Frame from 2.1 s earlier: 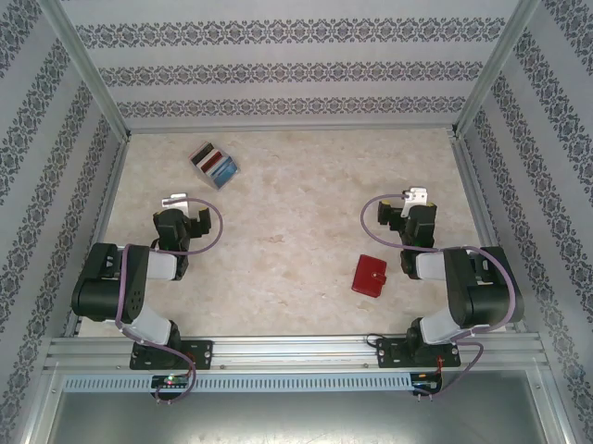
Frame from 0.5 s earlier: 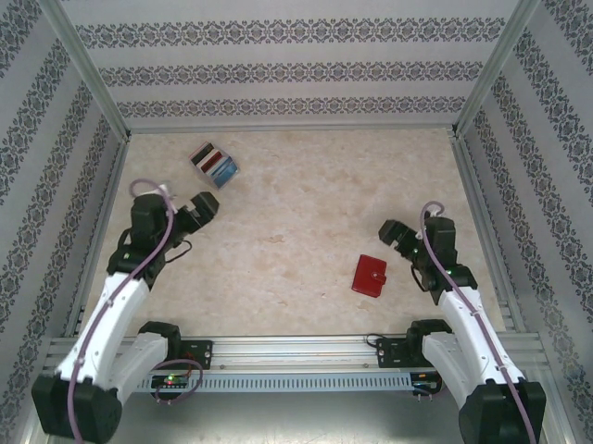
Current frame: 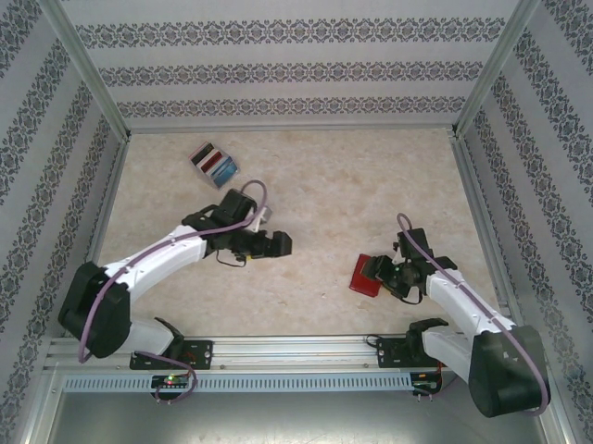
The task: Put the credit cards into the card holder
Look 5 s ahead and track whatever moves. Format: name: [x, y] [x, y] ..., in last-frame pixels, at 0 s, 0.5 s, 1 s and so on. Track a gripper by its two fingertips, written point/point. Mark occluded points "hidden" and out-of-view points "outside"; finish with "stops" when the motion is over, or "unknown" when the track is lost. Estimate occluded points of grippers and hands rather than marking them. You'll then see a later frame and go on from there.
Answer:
red card holder wallet: [367, 276] [348, 266] [344, 264] [346, 265] [345, 264] [343, 258] [341, 251] [324, 245] stops
robot's left gripper: [264, 255]/[290, 252] [285, 271]/[306, 270] [318, 266]/[337, 265] [331, 269]/[343, 269] [331, 269]/[339, 269] [328, 266]/[335, 265] [334, 261]/[337, 260] [318, 256]/[319, 256] [322, 256]/[323, 256] [318, 259]/[319, 260] [316, 258]/[317, 259]
robot's right gripper: [365, 274]/[381, 285] [350, 267]/[362, 275] [351, 262]/[363, 271] [352, 273]/[362, 280] [352, 277]/[359, 282] [350, 273]/[354, 276] [346, 267]/[348, 268] [344, 248]/[354, 252] [330, 244]/[344, 250] [334, 246]/[334, 246] [338, 249]/[339, 249]

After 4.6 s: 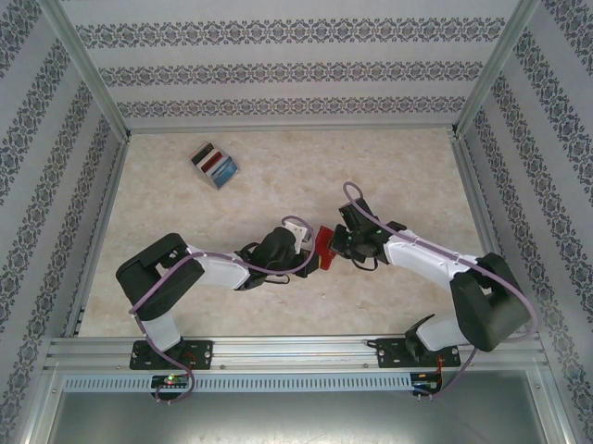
robot's left gripper: [317, 259]/[319, 259] [312, 257]/[313, 258] [313, 256]/[314, 257] [312, 258]/[313, 259] [308, 256]/[311, 257] [298, 254]/[320, 258] [298, 253]/[320, 258] [303, 256]/[325, 262] [304, 255]/[327, 261] [304, 253]/[319, 256] [287, 248]/[302, 250]

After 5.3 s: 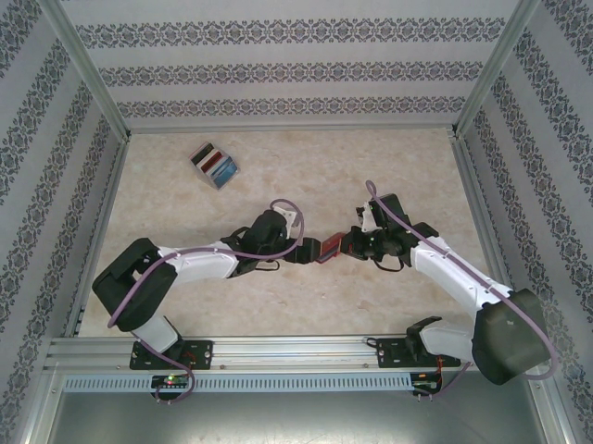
robot's left gripper: [294, 242]/[318, 247] [308, 237]/[329, 247] [308, 241]/[328, 256] [310, 245]/[329, 261] [308, 244]/[326, 262] [312, 247]/[329, 266] [312, 246]/[327, 263] [310, 239]/[318, 248] [323, 239]/[323, 239] [298, 247]/[298, 247] [294, 249]/[294, 249]
robot's right gripper: [341, 249]/[341, 249] [339, 250]/[339, 250] [340, 250]/[341, 251] [341, 251]/[341, 251] [341, 252]/[342, 252] [342, 252]/[343, 252] [342, 252]/[343, 252] [343, 254]/[344, 254] [349, 253]/[352, 254] [345, 253]/[358, 261] [337, 260]/[342, 264]

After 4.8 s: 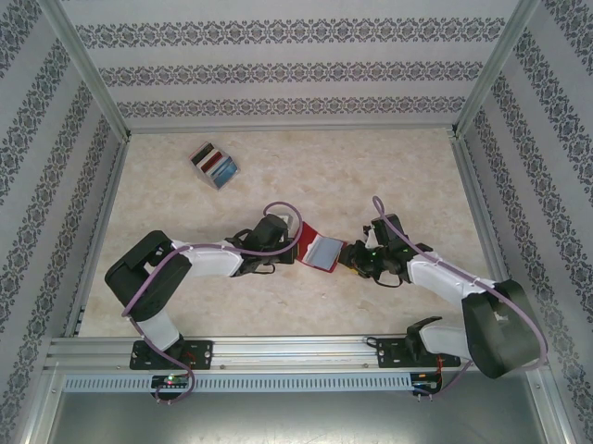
robot's left gripper: [295, 249]/[295, 249] [294, 250]/[294, 250] [294, 250]/[294, 250] [295, 250]/[295, 250] [295, 250]/[296, 250] [295, 250]/[295, 250] [295, 250]/[296, 250] [296, 250]/[296, 250] [296, 250]/[296, 250] [298, 248]/[309, 246] [296, 247]/[311, 245]
robot's right gripper: [338, 260]/[345, 265] [335, 259]/[341, 263] [331, 258]/[338, 263] [328, 257]/[336, 262] [322, 252]/[332, 258] [335, 254]/[341, 257] [335, 259]/[341, 262] [331, 256]/[340, 261] [325, 254]/[338, 260] [319, 251]/[336, 260] [315, 250]/[337, 260]

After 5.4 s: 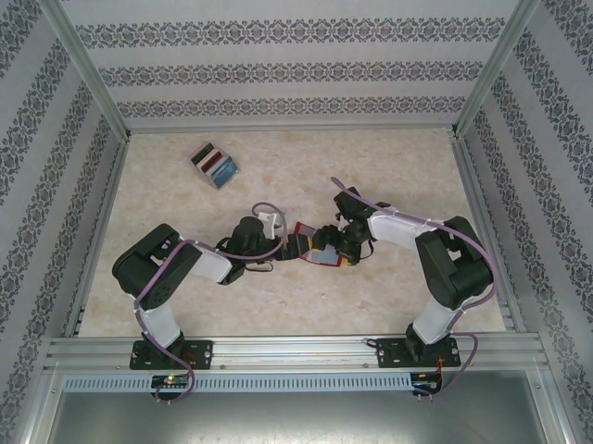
red card holder wallet: [318, 245] [317, 245] [306, 246] stops
clear stand with credit cards: [214, 166] [214, 166] [214, 166] [214, 166] [214, 166] [214, 166] [214, 166] [233, 169] [264, 174] [295, 180] [307, 184]
robot's left gripper: [294, 245]/[310, 243] [296, 249]/[297, 249] [285, 253]/[287, 252] [275, 253]/[286, 248] [233, 220]/[248, 209] [206, 180]/[229, 166] [184, 158]/[207, 142] [199, 155]/[219, 146] [233, 177]/[252, 168] [284, 183]/[302, 176] [281, 186]/[300, 181]
robot's right gripper: [315, 251]/[336, 261] [316, 252]/[336, 260] [320, 236]/[337, 240] [298, 244]/[307, 245] [288, 243]/[304, 243] [303, 219]/[321, 220] [313, 216]/[331, 217] [312, 213]/[330, 214] [310, 215]/[328, 217] [317, 211]/[335, 214] [319, 187]/[338, 190]

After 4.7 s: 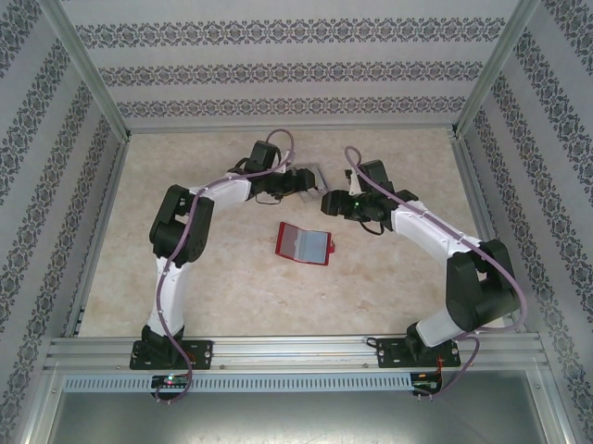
black credit card: hidden hidden hidden hidden hidden [294, 183] [306, 207] [313, 225] [312, 236] [311, 247] [310, 247]
robot's left gripper: [297, 190]/[314, 184] [253, 184]/[274, 177] [212, 220]/[237, 209] [209, 219]/[234, 209] [209, 220]/[234, 210] [210, 221]/[235, 211] [223, 223]/[246, 214] [263, 243]/[277, 241] [274, 251]/[276, 251] stops
robot's right gripper: [324, 206]/[343, 209] [304, 185]/[323, 184] [290, 189]/[309, 184] [287, 191]/[303, 187] [287, 189]/[295, 188] [294, 185]/[295, 185] [316, 199]/[317, 199] [320, 247]/[321, 248] [316, 248]/[316, 248] [319, 254]/[319, 255] [320, 253]/[320, 253]

